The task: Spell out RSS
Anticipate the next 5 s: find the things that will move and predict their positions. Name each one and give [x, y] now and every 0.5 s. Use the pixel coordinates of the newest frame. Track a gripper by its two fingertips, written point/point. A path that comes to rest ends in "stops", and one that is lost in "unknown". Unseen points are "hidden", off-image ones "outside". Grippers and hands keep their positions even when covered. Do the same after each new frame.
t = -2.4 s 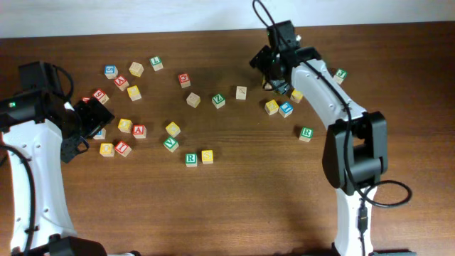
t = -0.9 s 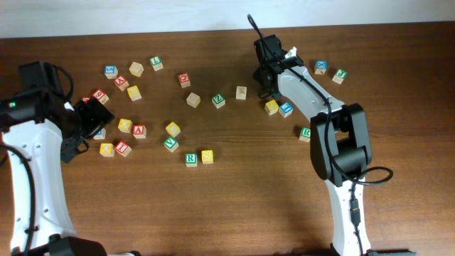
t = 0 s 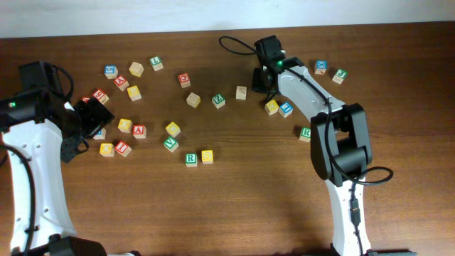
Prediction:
robot's right gripper: [262, 84]/[270, 85] [262, 79]/[274, 80] [265, 81]/[272, 81] [266, 84]/[270, 83] [238, 148]/[244, 143] [234, 147]/[248, 138] [228, 149]/[257, 137] [232, 159]/[253, 143] [233, 154]/[246, 145] [232, 153]/[242, 151] [225, 162]/[234, 162]

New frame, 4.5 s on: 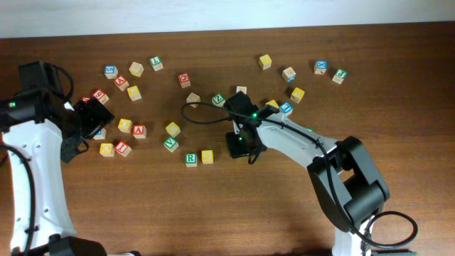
robot's left gripper: [80, 147]/[109, 119] [80, 147]/[109, 119] [80, 147]/[109, 119] [80, 147]/[109, 119] [80, 147]/[109, 119] [80, 147]/[109, 119] [80, 147]/[109, 119] [80, 146]/[109, 118] [106, 147]/[135, 122] [172, 150]/[172, 150] [178, 160]/[178, 160]
robot's right gripper: [232, 153]/[242, 151] [225, 162]/[234, 162] [241, 159]/[247, 159] [249, 160]/[256, 160] [243, 163]/[249, 162] [238, 164]/[251, 163] [243, 142]/[264, 140] [337, 103]/[374, 117] [340, 107]/[376, 121] [318, 134]/[319, 134] [306, 148]/[306, 149]

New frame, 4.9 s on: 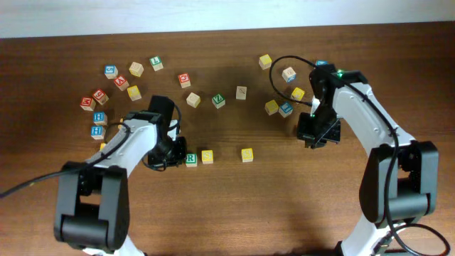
green R block: [191, 160] [197, 159] [208, 159] [220, 158] [222, 158] [225, 158] stops
yellow S block: [207, 156] [209, 156] [218, 156] [230, 156] [232, 156] [235, 156] stops
robot's left gripper: [178, 162]/[178, 162] [185, 161]/[185, 161] [199, 159]/[199, 159] [210, 159]/[210, 159] [213, 159]/[213, 159] [216, 159]/[216, 159] [218, 159]/[218, 159] [218, 159]/[218, 159] [218, 160]/[218, 160] [214, 164]/[214, 164] [201, 184]/[201, 184]
robot's right gripper: [306, 146]/[307, 146] [293, 148]/[294, 148] [287, 150]/[287, 150] [285, 147]/[286, 147] [277, 148]/[277, 148] [267, 154]/[267, 154] [262, 155]/[263, 155] [256, 154]/[256, 154] [255, 155]/[256, 155] [260, 156]/[262, 156] [261, 157]/[265, 157]

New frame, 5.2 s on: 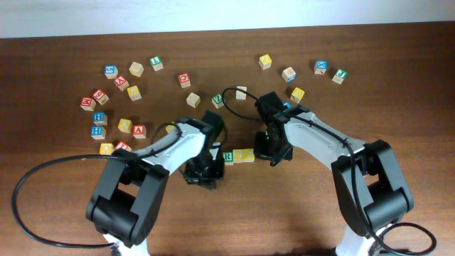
robot's left gripper: [212, 186]/[212, 186] [222, 176]/[222, 176] [222, 170]/[222, 170] [222, 169]/[222, 169] [224, 169]/[224, 169] [224, 169]/[224, 169] [225, 169]/[225, 169] [204, 156]/[204, 156] [211, 162]/[211, 162] [220, 161]/[220, 161] [221, 160]/[221, 160]

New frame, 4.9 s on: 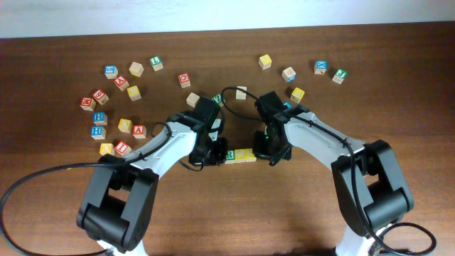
robot's left gripper: [221, 160]/[221, 160] [219, 159]/[219, 159] [219, 160]/[219, 160] [219, 160]/[219, 160] [216, 162]/[216, 162] [193, 148]/[193, 148] [196, 149]/[196, 149] [210, 153]/[210, 153] [212, 154]/[212, 154] [197, 152]/[197, 152] [171, 154]/[206, 147]
robot's right gripper: [261, 157]/[263, 158] [255, 159]/[256, 159] [255, 157]/[257, 157] [256, 159]/[257, 159] [256, 160]/[258, 160] [270, 146]/[275, 147] [264, 148]/[266, 148] [255, 150]/[257, 150] [254, 151]/[255, 151] [271, 154]/[273, 154] [284, 185]/[323, 184]

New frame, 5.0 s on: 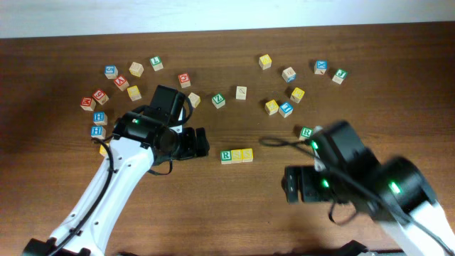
robot's right gripper: [284, 185]/[323, 184] [296, 197]/[336, 202] [294, 191]/[333, 195] [303, 171]/[337, 169] [316, 164]/[352, 159] [311, 159]/[347, 150] [308, 157]/[344, 146] [314, 156]/[350, 151] stops

